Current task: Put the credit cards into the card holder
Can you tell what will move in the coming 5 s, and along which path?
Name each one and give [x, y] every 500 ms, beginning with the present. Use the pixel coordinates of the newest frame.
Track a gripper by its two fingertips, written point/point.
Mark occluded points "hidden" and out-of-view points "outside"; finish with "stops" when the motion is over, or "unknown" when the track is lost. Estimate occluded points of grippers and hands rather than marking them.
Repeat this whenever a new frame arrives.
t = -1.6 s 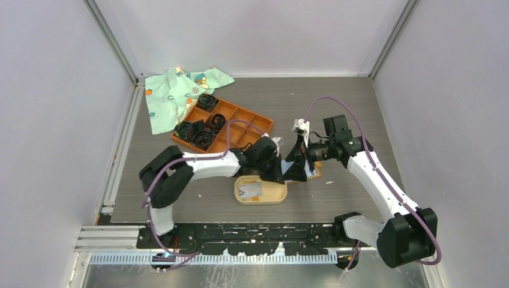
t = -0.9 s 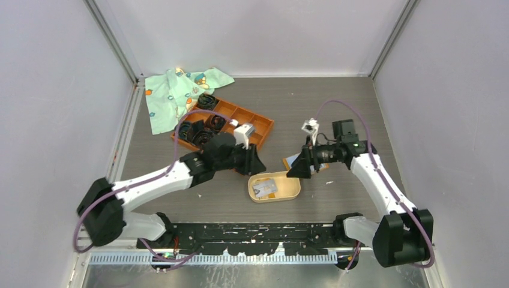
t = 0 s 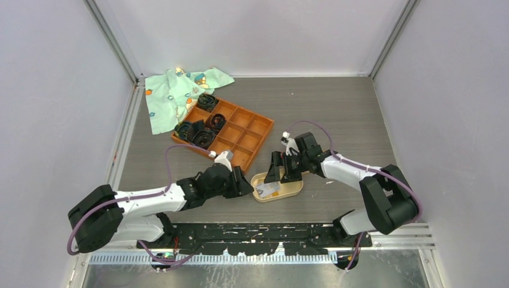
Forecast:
silver credit card: [266, 189] [263, 189] [260, 189] [258, 188] [258, 188] [262, 179] [275, 177] [284, 190] [284, 189] [281, 172] [283, 156]
robot's left gripper: [244, 190]/[253, 188] [249, 190]/[255, 189] [247, 192]/[252, 191] [247, 192]/[252, 191] [247, 192]/[252, 191] [244, 188]/[251, 187] [243, 175]/[255, 186] [268, 178]/[271, 193] [283, 192]/[283, 193] [280, 175]/[281, 175] [282, 157]/[282, 157]
robot's right gripper: [266, 181]/[281, 181] [267, 182]/[276, 182] [263, 180]/[267, 181] [261, 179]/[262, 180] [260, 187]/[262, 187] [266, 179]/[266, 179] [280, 174]/[280, 174] [288, 187]/[288, 187] [289, 189]/[289, 189] [286, 177]/[288, 166] [285, 172]/[284, 166]

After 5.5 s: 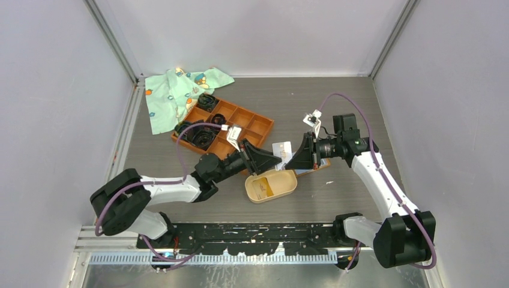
silver credit card: [282, 156] [283, 159] [280, 164] [268, 163] [255, 169] [250, 173] [255, 172] [280, 174] [295, 165] [299, 159] [294, 161]
beige oval tray: [271, 185] [271, 185] [271, 185] [271, 185] [271, 185] [255, 190] [235, 195] stops
robot's left gripper: [279, 155]/[280, 157] [278, 154]/[278, 154] [279, 156]/[280, 157] [270, 156]/[270, 156] [250, 161]/[250, 161] [244, 165]/[244, 165] [244, 163]/[244, 163] [275, 166]/[276, 166] [291, 153]/[292, 153] [295, 151]/[295, 151] [290, 150]/[290, 150]
robot's right gripper: [286, 166]/[286, 166] [285, 168]/[285, 168] [285, 174]/[285, 174] [289, 175]/[290, 169] [299, 171]/[299, 170] [287, 180]/[287, 180] [265, 181]/[265, 181] [314, 147]/[324, 144] [321, 154]/[333, 152] [319, 156]/[327, 154] [316, 160]/[322, 159]

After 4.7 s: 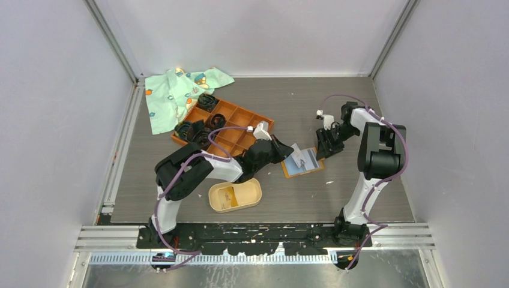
silver credit card: [297, 158] [290, 164] [289, 165] [287, 165] [287, 166] [288, 166] [288, 167] [288, 167] [289, 167] [291, 167] [293, 167]
orange card holder with blue pockets: [303, 162] [297, 165] [295, 165] stops
robot's left gripper: [292, 148]/[292, 148] [285, 156]/[285, 156] [277, 158]/[278, 157] [279, 157]/[279, 157] [281, 158]/[281, 157] [281, 161]/[282, 161] [280, 162]/[281, 162] [281, 160]/[281, 160] [284, 161]/[284, 161] stops
robot's right gripper: [317, 159]/[323, 158] [313, 162]/[318, 161] [310, 165]/[315, 164] [310, 166]/[315, 164] [310, 166]/[315, 164] [309, 167]/[313, 165] [309, 167]/[313, 165] [309, 167]/[313, 165] [309, 167]/[313, 165] [309, 167]/[313, 165] [308, 166]/[316, 161]

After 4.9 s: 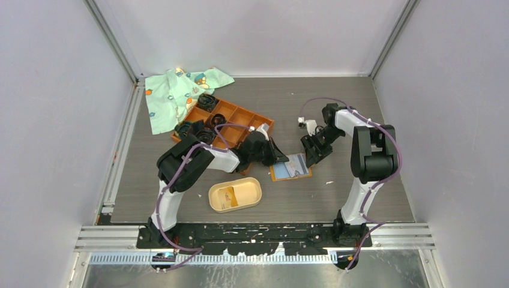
robot's left gripper: [288, 160]/[288, 160] [287, 159]/[288, 159] [288, 158]/[289, 158] [289, 157]/[290, 157] [288, 157]/[290, 157] [287, 158]/[289, 157] [279, 157]/[282, 156] [277, 156]/[279, 155] [277, 158]/[279, 158] [278, 157]/[284, 157] [287, 163]/[293, 161]
robot's right gripper: [307, 166]/[315, 162] [304, 155]/[307, 147] [280, 169]/[280, 168] [285, 166]/[285, 165] [290, 166]/[290, 165] [292, 165]/[292, 165] [292, 170]/[292, 166] [303, 152]/[308, 146] [305, 145]/[312, 144] [307, 146]/[314, 146] [306, 148]/[313, 148]

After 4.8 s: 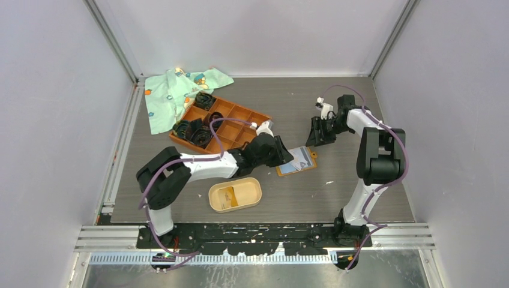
robot's right gripper: [307, 145]/[314, 145] [305, 151]/[312, 151] [304, 153]/[310, 152] [303, 153]/[309, 153] [303, 154]/[308, 153] [303, 154]/[309, 153] [306, 149]/[310, 148] [299, 157]/[300, 157] stops

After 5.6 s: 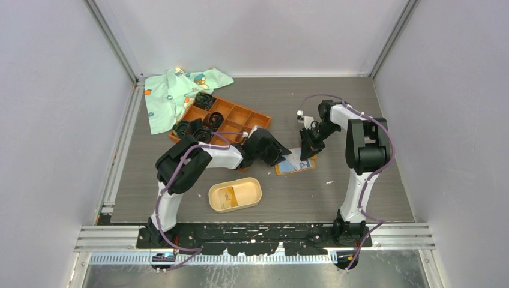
silver credit card: [295, 159] [295, 159] [296, 158] [300, 157] [303, 157] [304, 158] [306, 158] [311, 161] [313, 162] stops
orange card holder with blue pockets: [295, 161] [295, 160] [296, 159] [298, 158] [299, 158] [300, 158] [302, 158] [308, 162] stops
robot's left gripper: [284, 158]/[289, 152] [285, 156]/[289, 152] [287, 153]/[289, 150] [291, 150]/[293, 147] [295, 148]/[297, 146] [298, 148]/[299, 147] [299, 150]/[300, 149] [303, 155]/[304, 154] [305, 154]/[306, 153] [308, 154]/[309, 153] [309, 155]/[311, 154]
robot's right gripper: [302, 160]/[303, 160] [301, 159]/[302, 159] [300, 157]/[303, 156] [304, 156]/[307, 155] [304, 156]/[307, 156] [304, 156]/[307, 156] [306, 156]/[309, 156] [309, 153]/[312, 153] [311, 150]/[315, 151] stops

